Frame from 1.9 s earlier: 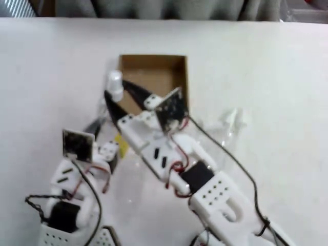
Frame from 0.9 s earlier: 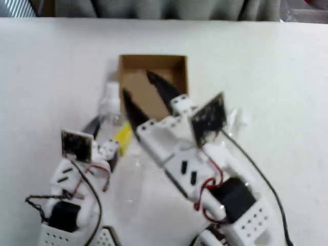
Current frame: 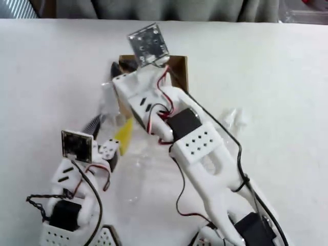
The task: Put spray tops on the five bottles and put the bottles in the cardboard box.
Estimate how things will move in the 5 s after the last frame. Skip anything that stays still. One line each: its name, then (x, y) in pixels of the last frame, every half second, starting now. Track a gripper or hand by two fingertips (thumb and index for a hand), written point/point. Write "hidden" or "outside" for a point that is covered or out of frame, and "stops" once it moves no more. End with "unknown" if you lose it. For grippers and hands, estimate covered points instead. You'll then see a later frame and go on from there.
white spray top: (109, 97) (111, 97) (110, 94) (101, 88) (91, 83) (100, 59) (113, 33) (125, 27) (130, 28) (129, 31) (128, 33)
clear plastic bottle: (111, 127) (111, 127) (112, 126) (107, 116) (103, 106) (110, 86) (121, 65) (130, 58) stops
left gripper: (101, 114)/(132, 117) (101, 114)/(132, 117) (100, 111)/(132, 113) (92, 101)/(128, 103) (85, 92)/(123, 92) (94, 70)/(130, 71) (108, 47)/(139, 50) (119, 41)/(147, 44) (124, 42)/(148, 44) (123, 44)/(146, 45) (122, 46)/(144, 47)
right gripper: (114, 63)/(121, 62) (120, 76)/(126, 75) (183, 116)/(188, 114) (202, 139)/(207, 137) (222, 162)/(226, 161) (225, 167)/(230, 166) stops
human hand: outside outside outside outside outside outside outside outside (104, 234)/(69, 233) (104, 230)/(75, 233) (104, 223)/(85, 233)

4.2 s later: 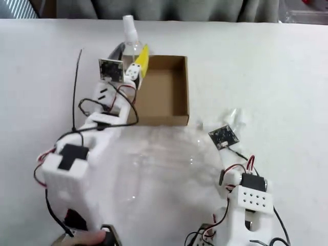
white spray top: (130, 29) (129, 32) (127, 34) (128, 34) (126, 36) (125, 40) stops
clear plastic bottle: (132, 58) (132, 59) (131, 60) (131, 60) (130, 62) (130, 65) stops
left gripper: (124, 43)/(147, 45) (123, 44)/(145, 46) (122, 46)/(143, 47) (122, 46)/(144, 48) (121, 48)/(144, 50) (118, 53)/(151, 57) (116, 56)/(152, 61) (105, 68)/(139, 71) (76, 74)/(86, 75) (37, 103)/(42, 104) (47, 129)/(53, 130)
human hand: (104, 234)/(69, 233) (104, 227)/(79, 233) (104, 221)/(89, 233) (104, 224)/(85, 231) (97, 229)/(75, 233) (95, 231)/(63, 235) outside outside outside outside outside

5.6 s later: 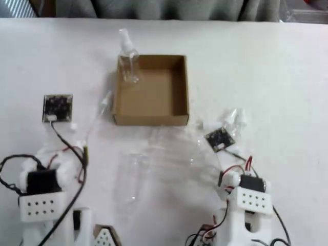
clear plastic bottle: (132, 182) (132, 182) (132, 182) (132, 182) (128, 182) (108, 183) (90, 187) (81, 191) (77, 192) (76, 192) (79, 191)
left gripper: (74, 156)/(81, 156) (61, 154)/(67, 154) (48, 154)/(54, 152) (35, 154)/(40, 152) (24, 154)/(30, 151) (24, 155)/(29, 152) (23, 156)/(28, 153) (15, 157)/(20, 154) (6, 156)/(11, 154) outside outside
right gripper: (223, 170)/(228, 169) (229, 169)/(234, 168) (212, 170)/(217, 169) (179, 172)/(183, 169) (148, 173)/(152, 170) (125, 173)/(129, 169) (123, 172)/(127, 169) (133, 182)/(136, 178) (122, 204)/(124, 199) (117, 209)/(119, 204) (150, 186)/(153, 182)

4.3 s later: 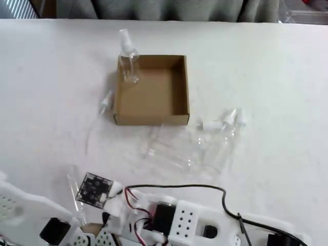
clear plastic bottle: (74, 193) (78, 192) (82, 190) (82, 190) (69, 194) (58, 198) (54, 198) stops
left gripper: outside outside outside (57, 182)/(68, 196) (80, 185)/(86, 200) (90, 183)/(94, 198) (60, 169)/(69, 178) (56, 177)/(65, 191) (52, 175)/(62, 187) (49, 174)/(58, 184) (46, 177)/(56, 187)
right gripper: (104, 218)/(105, 213) (137, 195)/(139, 191) (170, 171)/(174, 168) (198, 154)/(203, 151) (207, 158)/(211, 156) (213, 161)/(218, 160) stops

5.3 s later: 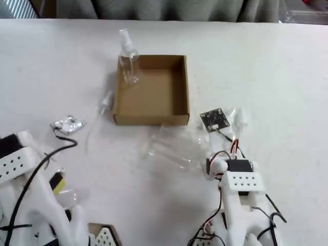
clear plastic bottle: (54, 199) (54, 199) (54, 200) (54, 200) (53, 200) (52, 201) (52, 200) (51, 197) (51, 187) stops
clear plastic bottle: (172, 156) (172, 156) (172, 156) (162, 153) stops
left gripper: (44, 183)/(54, 195) (32, 189)/(45, 196) (25, 192)/(37, 196) (0, 190)/(8, 195) outside outside outside outside outside outside outside
right gripper: (213, 161)/(217, 160) (213, 161)/(217, 160) (213, 161)/(217, 160) (188, 168)/(192, 166) (148, 182)/(152, 177) (109, 195)/(111, 189) (87, 203)/(88, 197) (73, 206)/(74, 200) (76, 192)/(78, 187) (79, 179)/(81, 175) (92, 180)/(94, 175)

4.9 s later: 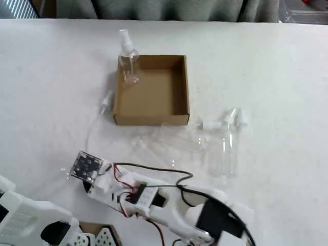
clear plastic bottle: (49, 188) (55, 192) (60, 196) (61, 197) (61, 197) (61, 197) (61, 196) (55, 183) (53, 179) stops
left gripper: outside outside (30, 179)/(42, 187) (34, 183)/(50, 195) (39, 188)/(60, 204) (40, 189)/(47, 209) (40, 187)/(36, 210) (37, 181)/(48, 198) (37, 179)/(57, 196) (41, 177)/(63, 199) (43, 177)/(66, 201)
right gripper: (84, 182)/(86, 177) (123, 171)/(127, 166) (163, 159)/(168, 155) (173, 156)/(177, 153) (175, 156)/(180, 153) stops

